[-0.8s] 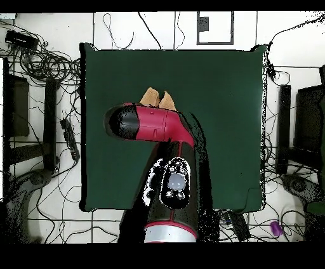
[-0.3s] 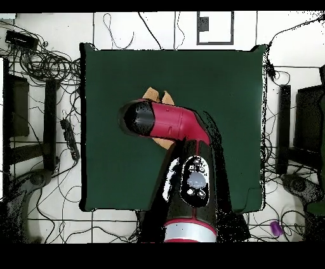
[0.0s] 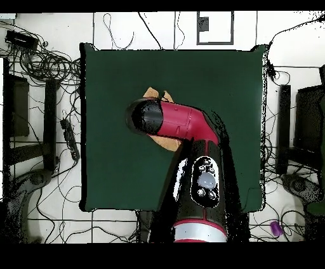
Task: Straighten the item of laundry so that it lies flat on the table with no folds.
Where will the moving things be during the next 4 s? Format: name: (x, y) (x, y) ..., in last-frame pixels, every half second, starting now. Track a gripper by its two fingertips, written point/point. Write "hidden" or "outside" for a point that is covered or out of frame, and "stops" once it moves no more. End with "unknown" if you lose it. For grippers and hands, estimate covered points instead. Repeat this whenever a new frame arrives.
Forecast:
gripper: (154, 104)/(165, 105) (155, 101)/(166, 103) (155, 100)/(166, 102) (151, 95)/(162, 97) (149, 96)/(160, 98) (151, 106)/(161, 108) (154, 116)/(164, 117) (157, 123)/(167, 124) (156, 122)/(165, 123)

